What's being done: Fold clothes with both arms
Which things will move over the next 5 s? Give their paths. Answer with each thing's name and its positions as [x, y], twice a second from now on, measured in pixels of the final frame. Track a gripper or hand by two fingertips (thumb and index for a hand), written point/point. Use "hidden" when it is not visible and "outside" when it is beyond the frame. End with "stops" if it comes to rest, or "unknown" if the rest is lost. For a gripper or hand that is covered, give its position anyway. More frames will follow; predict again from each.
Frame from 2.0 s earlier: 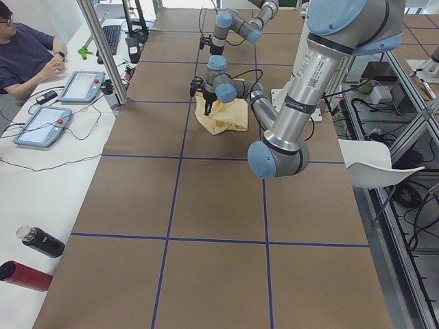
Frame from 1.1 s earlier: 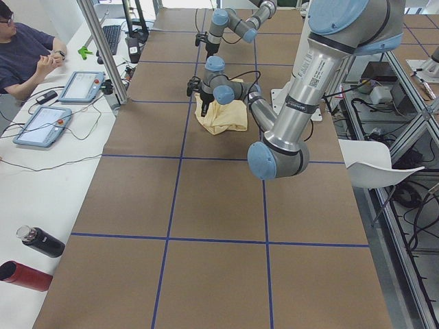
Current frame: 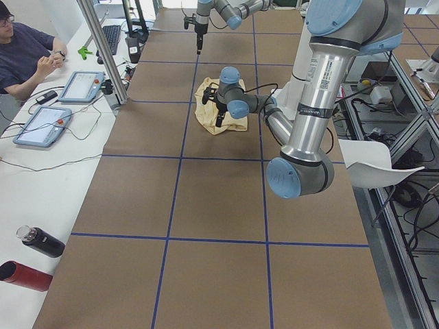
pale yellow garment: [221, 106] [221, 106] [221, 106] [221, 106] [220, 107] [217, 111] [211, 115] [198, 121] [190, 125] stops
hand on the left: [49, 57]/[55, 60] [51, 57]/[57, 61] [52, 58]/[58, 61] [52, 58]/[59, 62] [52, 57]/[58, 61] [49, 57]/[55, 60] [48, 56]/[54, 60] [49, 56]/[55, 59] [51, 56]/[57, 59] [54, 57]/[61, 61] [57, 58]/[64, 62]
robot's left gripper: [217, 126]/[222, 113] [236, 131]/[239, 117] [242, 131]/[245, 120] [243, 129]/[244, 125] [243, 126]/[243, 126] [226, 131]/[226, 131] [192, 135]/[193, 135] [162, 135]/[162, 135] [146, 137]/[151, 132] [147, 140]/[158, 129] [149, 139]/[160, 128]
robot's right gripper: [198, 55]/[198, 47] [198, 53]/[198, 46] [198, 54]/[198, 46] [198, 54]/[198, 46] [198, 54]/[198, 46] [198, 54]/[198, 47] [199, 55]/[198, 47] [199, 55]/[198, 47] [198, 57]/[198, 49] [196, 72]/[197, 64] [195, 91]/[198, 84]

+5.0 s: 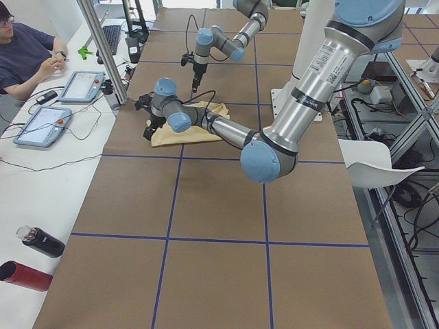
pale yellow garment: [190, 124] [190, 124] [190, 124] [190, 124] [190, 124] [197, 118] [204, 112] [210, 107] [211, 106] stops
robot's right gripper: [195, 92]/[198, 85] [197, 100]/[199, 95] [198, 102]/[200, 97] [200, 103]/[202, 99] [202, 103]/[202, 102] [202, 103]/[203, 102] [210, 96]/[210, 96] [226, 86]/[226, 86] [228, 84]/[228, 84] [225, 82]/[225, 80] [220, 87]/[221, 80]

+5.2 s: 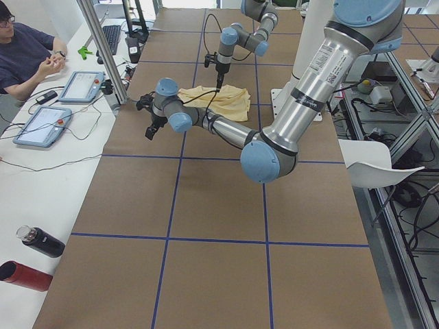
robot's right gripper: [218, 92]/[219, 84] [218, 97]/[219, 93] [219, 98]/[220, 95] [218, 94]/[218, 94] [220, 87]/[220, 87] [220, 85]/[220, 85] [221, 85]/[221, 83] [232, 92]/[234, 84] [237, 94]/[238, 87] [236, 89]/[236, 89] [239, 84]/[239, 84]

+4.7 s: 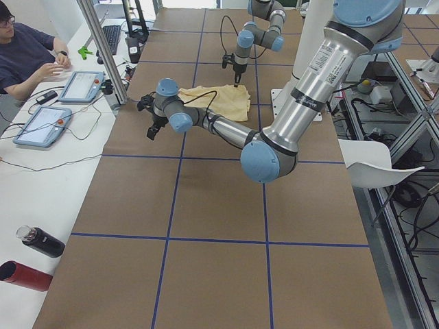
hand on the left: [56, 64]/[63, 67] [56, 63]/[63, 67] [56, 63]/[63, 67] [56, 62]/[63, 66] [55, 62]/[62, 66] [54, 62]/[61, 66] [55, 61]/[62, 65] [55, 60]/[63, 65] [56, 58]/[64, 64] [52, 56]/[59, 61] [48, 55]/[55, 58]
hand on the right: [57, 60]/[62, 69] [56, 59]/[61, 68] [55, 59]/[60, 67] [54, 58]/[58, 66] [53, 58]/[57, 66] [51, 58]/[56, 66] [52, 58]/[56, 66] [52, 57]/[57, 65] [53, 56]/[58, 65] [53, 55]/[55, 64] [52, 53]/[52, 62]
robot's left gripper: [152, 139]/[162, 127] [152, 139]/[163, 127] [156, 136]/[165, 123] [180, 127]/[186, 113] [223, 119]/[224, 104] [245, 121]/[243, 107] [247, 121]/[246, 112] [246, 121]/[246, 112] [246, 118]/[245, 114] [246, 115]/[246, 114] [246, 113]/[246, 113]
robot's right gripper: [236, 86]/[236, 86] [240, 84]/[240, 84] [238, 85]/[238, 80] [229, 80]/[231, 71] [227, 78]/[228, 70] [226, 76]/[227, 69] [226, 77]/[227, 69] [227, 77]/[227, 69] [227, 77]/[227, 69] [227, 80]/[228, 73] [226, 86]/[229, 80]

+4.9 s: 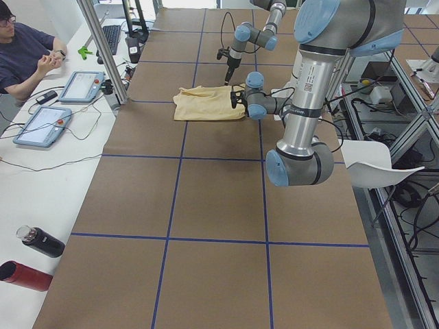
pale yellow garment: [213, 104] [213, 103] [213, 103] [213, 103] [214, 102] [215, 101] [217, 100] [224, 99] [230, 98] [225, 101] [222, 101]
robot's left gripper: [246, 114]/[246, 113] [246, 112]/[246, 111] [246, 112]/[246, 111] [246, 111]/[246, 111] [247, 111]/[247, 111] [247, 108]/[247, 108] [256, 95]/[256, 94] [265, 85]/[265, 85] [256, 91]/[256, 91] [239, 94]/[239, 94] [225, 96]/[225, 95]
robot's right gripper: [226, 85]/[229, 79] [228, 89]/[230, 83] [229, 89]/[231, 85] [230, 89]/[230, 87] [230, 88]/[230, 87] [231, 87]/[231, 87] [240, 78]/[240, 78] [250, 69]/[250, 69] [241, 74]/[241, 74] [227, 77]/[227, 77] [218, 81]/[218, 81]

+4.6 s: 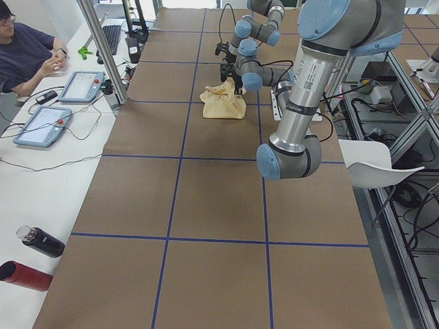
robot's left gripper: [236, 94]/[236, 94] [222, 98]/[222, 97] [211, 107]/[211, 107] [205, 109]/[205, 109] [198, 115]/[200, 105] [191, 122]/[198, 110] stops
robot's right gripper: [225, 79]/[225, 78] [217, 82]/[217, 82] [213, 82]/[213, 82] [212, 81]/[212, 81] [207, 80]/[211, 73] [216, 82]/[220, 74] [228, 94]/[232, 85] [215, 97]/[218, 91] [200, 88]/[200, 87] [189, 81]/[191, 76] [187, 73]/[191, 64]

